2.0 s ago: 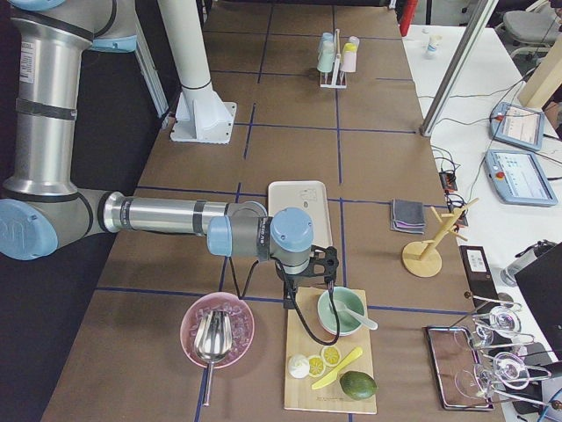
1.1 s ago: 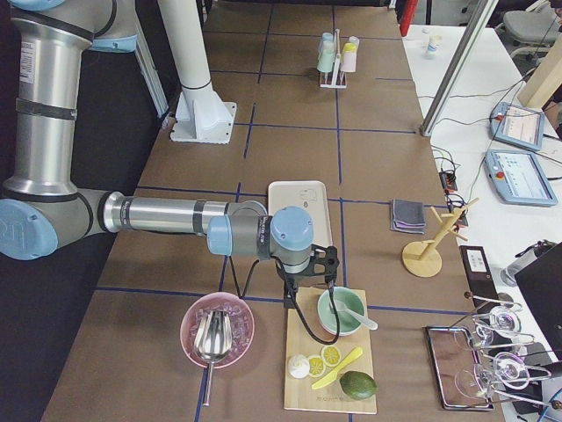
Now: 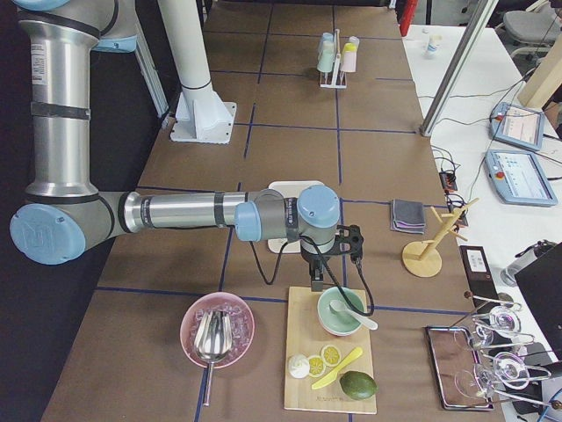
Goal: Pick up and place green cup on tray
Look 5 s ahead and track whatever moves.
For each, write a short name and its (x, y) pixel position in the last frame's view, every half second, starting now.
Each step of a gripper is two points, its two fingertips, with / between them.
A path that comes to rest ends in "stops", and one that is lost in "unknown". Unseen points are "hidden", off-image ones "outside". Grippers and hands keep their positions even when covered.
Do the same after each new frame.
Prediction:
cream rectangular tray: (299, 216) (299, 216) (299, 216) (299, 216) (299, 216) (299, 216) (299, 216) (299, 217) (300, 218) (306, 209) (314, 185)
robot's right gripper: (315, 255)/(316, 285) (319, 243)/(319, 272) (313, 227)/(310, 252) (304, 228)/(302, 252) (301, 240)/(299, 263) (299, 240)/(299, 263) (299, 245)/(298, 260) (299, 249)/(298, 257) (298, 253)/(298, 256) (299, 246)/(299, 247) (303, 227)/(303, 229)

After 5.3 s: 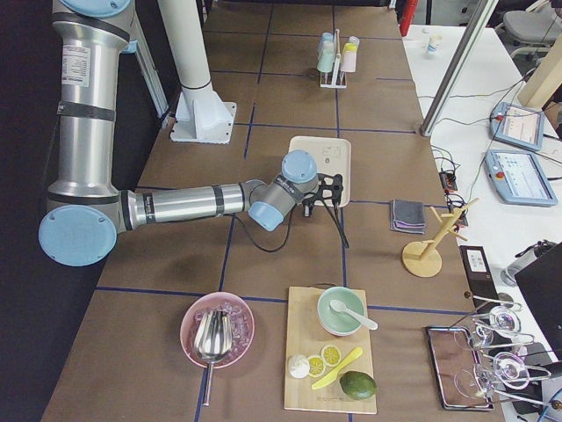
cream rectangular tray: (319, 171) (315, 152) (312, 133) (308, 120) (305, 126) stops
robot's left gripper: outside outside outside outside outside outside outside outside outside/(314, 8) (324, 9)/(308, 21) (321, 25)/(305, 30)
robot's right gripper: (311, 206)/(311, 207) (316, 167)/(316, 168) (306, 140)/(306, 141) (303, 139)/(302, 140) (302, 139)/(301, 144) (310, 132)/(308, 148) (320, 128)/(317, 146) (323, 140)/(323, 159) (325, 166)/(327, 186) (321, 190)/(323, 211) (314, 198)/(315, 220)

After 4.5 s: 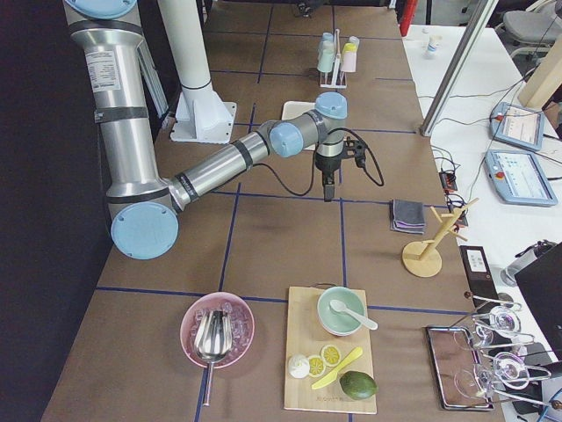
robot's left gripper: (324, 8)/(308, 20) (321, 24)/(305, 29) (322, 39)/(308, 36) (324, 46)/(310, 41) (325, 56)/(313, 49) (327, 64)/(316, 55) (331, 65)/(319, 56) (335, 64)/(324, 56) stops
robot's right gripper: (322, 189)/(324, 210) (314, 198)/(315, 220) (314, 198)/(315, 221) (314, 199)/(314, 222) (314, 199)/(314, 222) stops

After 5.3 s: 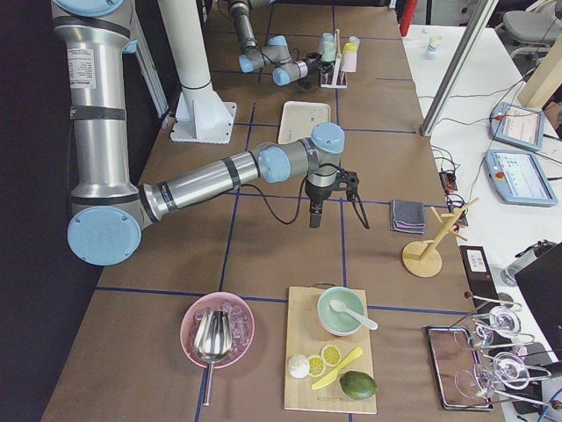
light green cup: (328, 55) (328, 50) (328, 47) (328, 45) (329, 41) (331, 31) (329, 28) (324, 29) (318, 37) (310, 48) (309, 58)
robot's left gripper: (335, 61)/(327, 54) (335, 56)/(327, 50) (335, 55)/(327, 49) (335, 50)/(326, 45) (336, 46)/(328, 40) (340, 32)/(331, 27) (339, 15)/(330, 14) (332, 24)/(322, 28) (323, 34)/(312, 42) (317, 44)/(306, 55) (314, 53)/(304, 64)

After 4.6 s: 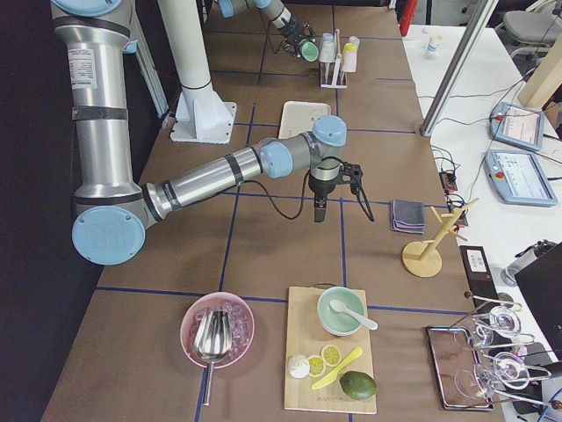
light green cup: (308, 51) (309, 60) (310, 70) (311, 79) (312, 89) (314, 99) (315, 108) (316, 111) stops
robot's left gripper: (315, 47)/(305, 58) (314, 55)/(304, 66) (317, 68)/(308, 76) (319, 81)/(310, 87) (320, 96)/(311, 102) (322, 106)/(313, 112) (323, 110)/(314, 116) stops

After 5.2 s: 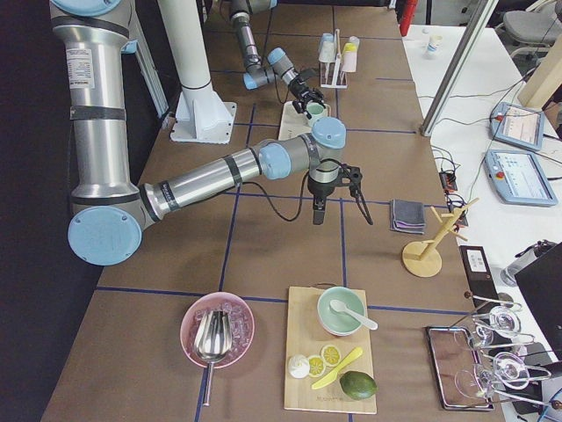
robot's left gripper: (325, 109)/(312, 118) (325, 108)/(312, 117) (326, 101)/(313, 111) (335, 82)/(321, 92) (346, 50)/(333, 59) (349, 11)/(341, 19) outside outside/(318, 3) outside stops
robot's right gripper: (318, 200)/(317, 223) (318, 200)/(317, 223) (318, 200)/(317, 224) (318, 200)/(317, 223) (319, 199)/(318, 222) (320, 198)/(320, 222) (322, 199)/(321, 222) (324, 199)/(322, 224) (326, 209)/(324, 236) (327, 241)/(327, 271) (322, 267)/(322, 300)

